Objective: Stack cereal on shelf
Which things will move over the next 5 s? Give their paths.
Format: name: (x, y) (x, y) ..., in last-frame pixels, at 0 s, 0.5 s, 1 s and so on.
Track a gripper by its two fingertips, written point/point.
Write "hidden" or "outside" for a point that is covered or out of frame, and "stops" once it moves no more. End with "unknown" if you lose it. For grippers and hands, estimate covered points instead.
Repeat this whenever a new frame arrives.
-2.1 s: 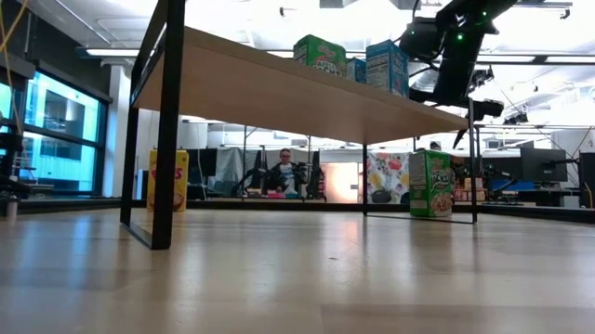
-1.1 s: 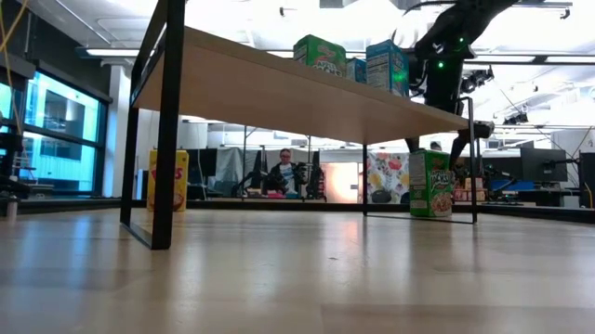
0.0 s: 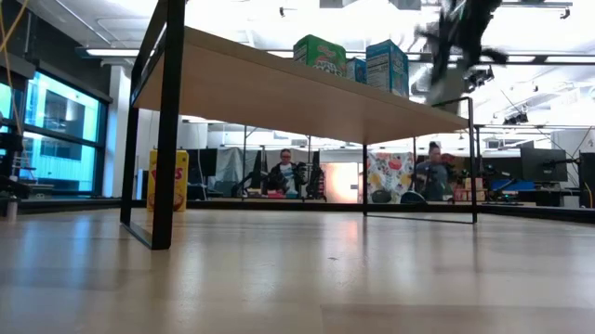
green Apple Jacks cereal box: (447, 91) (401, 42) (361, 4) (360, 37) (357, 52) (351, 55) stops
robot's left gripper: outside outside outside outside outside outside outside outside outside outside (185, 112)/(199, 104)
robot's right gripper: (433, 84)/(442, 87) outside outside (353, 10)/(346, 19) (347, 39)/(340, 45) (346, 36)/(333, 46) (345, 18)/(331, 28) outside outside outside outside

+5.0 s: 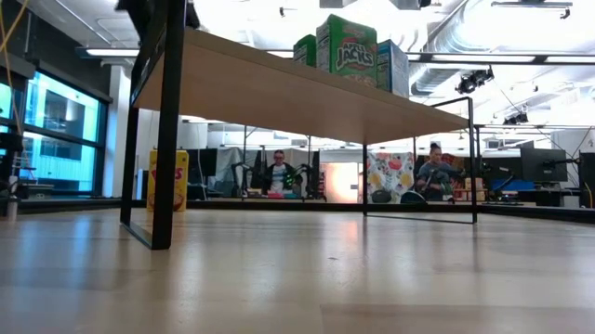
yellow Corn Pops cereal box: (167, 180) (167, 180) (167, 180) (167, 180) (175, 151) (193, 93) (212, 30) (206, 9) (198, 19) (199, 29) (202, 33)
robot's left gripper: (185, 112)/(199, 104) (175, 148)/(188, 144) (173, 162)/(181, 159) (172, 175)/(178, 172) (174, 154)/(178, 152) (203, 50)/(208, 40) outside (179, 13)/outside (188, 33)/(196, 21) (189, 36)/(198, 22) (188, 39)/(200, 17)
robot's right gripper: outside outside outside outside outside outside/(371, 4) outside/(371, 5) outside/(373, 11) stops

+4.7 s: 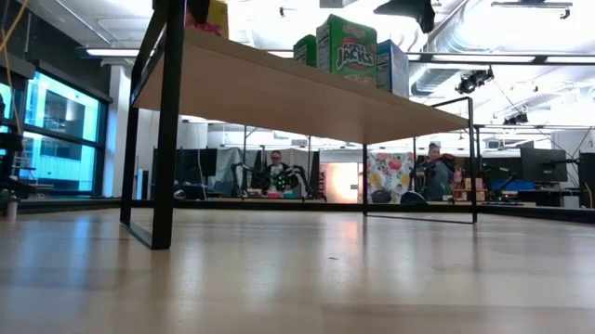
robot's left gripper: (188, 38)/(200, 20) (197, 26)/(209, 0) outside outside outside stops
robot's right gripper: outside/(373, 11) outside/(374, 12) outside/(373, 10) outside/(370, 1) outside outside outside outside outside outside outside

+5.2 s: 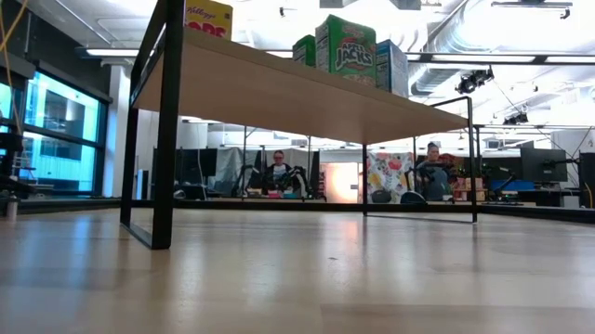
yellow Corn Pops cereal box: hidden hidden hidden hidden hidden hidden hidden hidden hidden (320, 0) (288, 4)

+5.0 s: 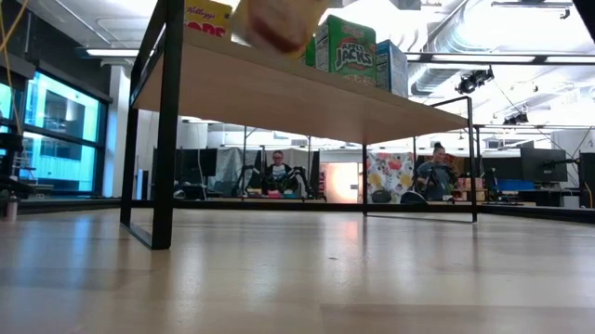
yellow Corn Pops cereal box: (285, 5) (277, 7) (249, 12) (252, 15) (252, 16) (252, 16) (252, 16) (252, 17) (254, 19) stops
robot's right gripper: outside outside outside outside outside outside outside outside (283, 16)/(283, 16) (284, 24)/(284, 24) outside

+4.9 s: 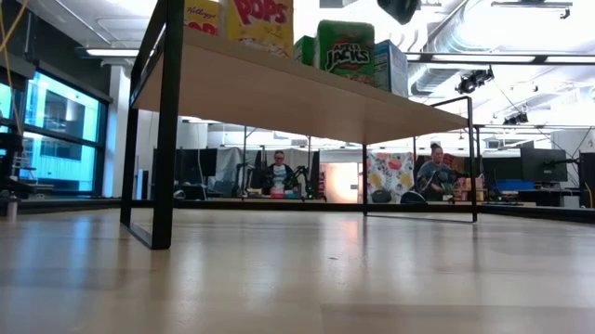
robot's left gripper: outside outside outside (164, 7)/(164, 7) (154, 24)/(154, 24) (158, 50)/(158, 50) stops
robot's right gripper: outside outside outside outside outside outside outside outside (473, 45)/(473, 45) (472, 78)/(472, 78) (473, 80)/(473, 80)

